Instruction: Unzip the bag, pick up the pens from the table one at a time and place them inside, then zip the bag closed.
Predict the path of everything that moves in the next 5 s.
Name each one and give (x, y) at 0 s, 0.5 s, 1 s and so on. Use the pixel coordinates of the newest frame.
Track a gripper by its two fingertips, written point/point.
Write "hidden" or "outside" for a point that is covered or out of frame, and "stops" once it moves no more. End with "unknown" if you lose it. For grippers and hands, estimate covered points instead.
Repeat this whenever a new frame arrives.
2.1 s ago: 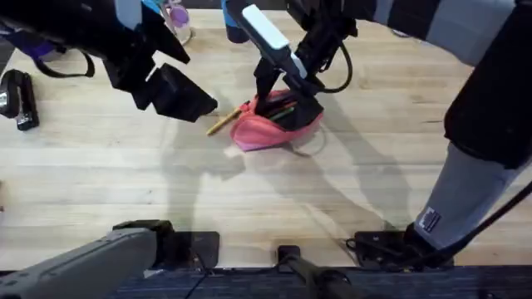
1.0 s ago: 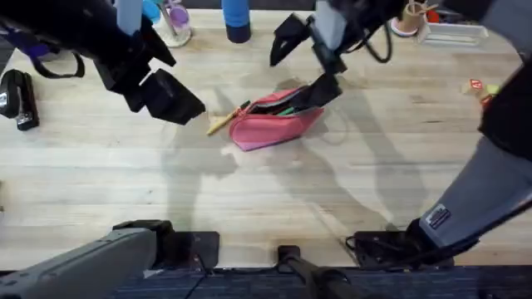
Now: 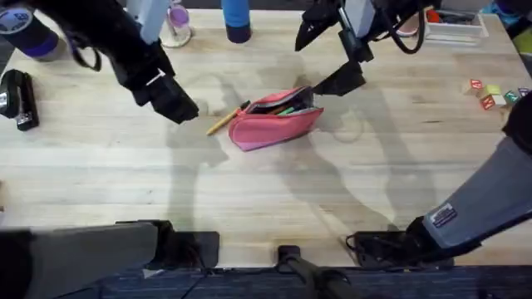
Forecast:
yellow pen with black cap: (228, 118) (228, 118) (228, 118) (228, 118) (228, 118) (228, 118) hidden hidden (226, 104) (230, 86) (247, 80)
robot's left gripper: (176, 75)/(196, 110) (200, 95)/(211, 120) (215, 100)/(222, 124) (216, 101)/(221, 128) (221, 111)/(228, 138) (223, 115)/(227, 138) (226, 129)/(226, 129) (225, 128)/(225, 128) (218, 121)/(218, 121) (221, 88)/(221, 88) (237, 82)/(237, 82)

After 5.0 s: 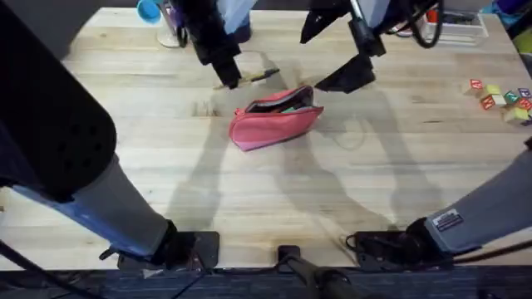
yellow pen with black cap: (247, 80) (270, 79) (291, 86) (291, 99) (292, 111) (284, 110) (276, 105) (277, 100) (277, 105) stops
robot's left gripper: (237, 82)/(237, 82) (260, 82)/(260, 82) (279, 88)/(279, 88) (292, 95)/(292, 95) (283, 116)/(284, 116) (276, 112)/(276, 113) (266, 107)/(266, 107) (267, 101)/(267, 101) (267, 107)/(267, 107) (262, 97)/(276, 122) (259, 94)/(274, 120)
robot's right gripper: (315, 84)/(302, 42) (338, 89)/(325, 47) (361, 80)/(351, 33) stops

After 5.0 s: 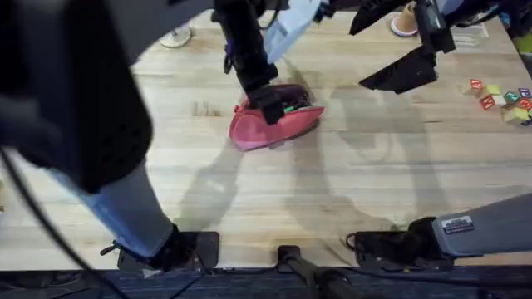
robot's left gripper: (259, 94)/(274, 120) (230, 65)/(251, 96) (190, 53)/(217, 93) (165, 89)/(196, 130) (176, 100)/(200, 137) (193, 99)/(205, 136) (197, 102)/(207, 137) stops
robot's right gripper: (360, 80)/(351, 33) (357, 81)/(347, 34) (357, 81)/(347, 33) (357, 80)/(347, 32) (357, 80)/(347, 32) (357, 80)/(347, 32) (355, 79)/(345, 31) (319, 99)/(303, 54) (271, 87)/(271, 40) (236, 110)/(239, 61) (226, 108)/(245, 70)

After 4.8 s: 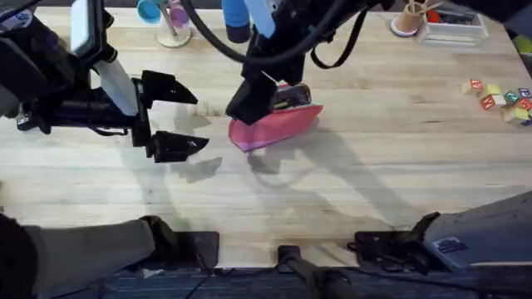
robot's right gripper: (229, 108)/(243, 65) (225, 107)/(245, 71) (225, 107)/(246, 71) (224, 106)/(245, 70) (223, 105)/(244, 69) (223, 119)/(242, 89) (220, 121)/(238, 94) (222, 125)/(239, 101) (227, 120)/(236, 106) (230, 113)/(231, 112) (230, 112)/(230, 112)

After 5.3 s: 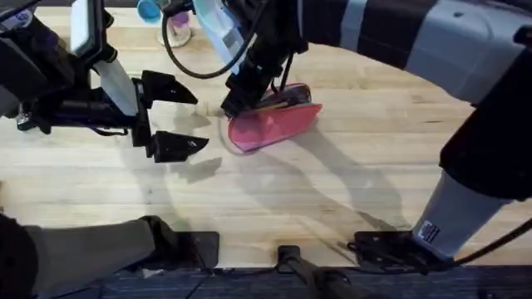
robot's left gripper: (197, 102)/(207, 137) (197, 102)/(207, 137) (198, 101)/(208, 136) (198, 100)/(208, 135) (205, 113)/(214, 146) (211, 115)/(221, 149) (225, 107)/(234, 140) (232, 110)/(240, 137) (237, 116)/(237, 118) stops
robot's right gripper: (230, 111)/(230, 111) (228, 105)/(228, 105) (228, 103)/(228, 103) (228, 103)/(228, 103) (228, 103)/(228, 103) (228, 102)/(228, 102) (228, 102)/(228, 102) (228, 101)/(228, 101) (228, 101)/(228, 101) (236, 97)/(236, 97) (268, 86)/(268, 86)

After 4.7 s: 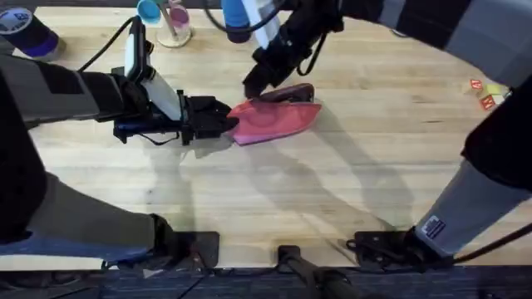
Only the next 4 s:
robot's left gripper: (237, 117)/(237, 117) (237, 117)/(237, 117) (239, 117)/(239, 117) (238, 118)/(238, 118) (238, 118)/(238, 118) (238, 118)/(238, 118) (235, 104)/(242, 132) (232, 106)/(240, 130) (208, 80)/(219, 98)
robot's right gripper: (250, 93)/(250, 93) (285, 80)/(285, 80) (319, 72)/(319, 71) (347, 106)/(348, 106) (347, 104)/(347, 104) (337, 70)/(369, 55) (338, 67)/(370, 52) stops

